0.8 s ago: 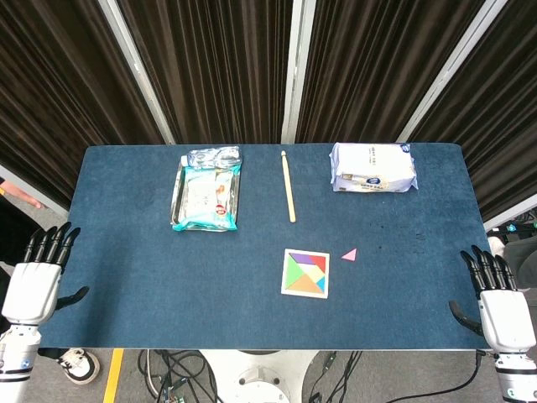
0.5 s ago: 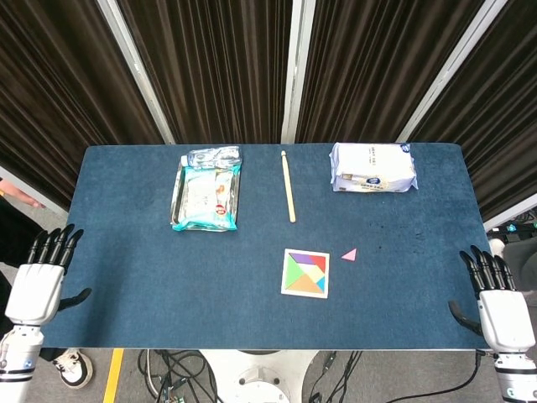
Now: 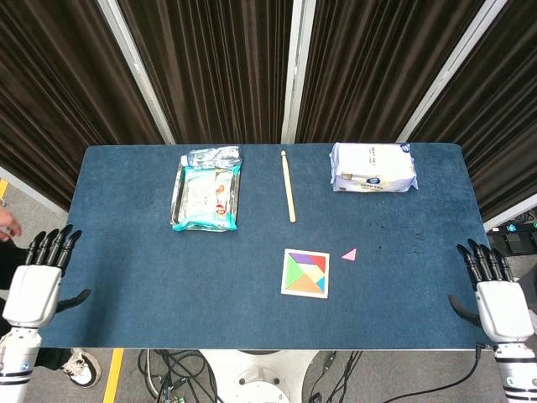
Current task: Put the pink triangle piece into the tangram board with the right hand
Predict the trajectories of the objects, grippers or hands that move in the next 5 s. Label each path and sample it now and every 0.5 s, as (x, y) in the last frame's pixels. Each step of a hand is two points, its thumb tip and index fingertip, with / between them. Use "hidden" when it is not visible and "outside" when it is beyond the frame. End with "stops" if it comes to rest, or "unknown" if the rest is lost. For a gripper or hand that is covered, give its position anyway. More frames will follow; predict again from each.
pink triangle piece: (350, 255) (350, 255) (350, 255) (350, 255) (350, 255) (350, 255) (350, 256) (351, 257) (351, 257) (342, 257) (326, 262)
right robot hand: (450, 296)/(457, 245) (408, 275)/(398, 228) (373, 269)/(354, 229) (366, 263)/(348, 228) (361, 264)/(348, 241) (359, 264)/(350, 248) (357, 264)/(349, 249) (356, 263)/(350, 250) (354, 262)/(349, 251) (346, 262)/(341, 250) (330, 267)/(325, 255)

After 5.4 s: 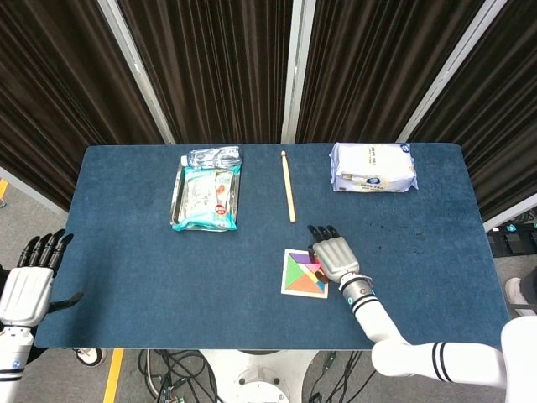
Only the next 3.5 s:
right robot hand: (317, 273)/(313, 260) (313, 273)/(310, 260) (311, 275)/(308, 262) (309, 274)/(307, 262) (308, 273)/(306, 261) (308, 273)/(305, 260) (308, 273)/(305, 256) (348, 262)/(344, 220)

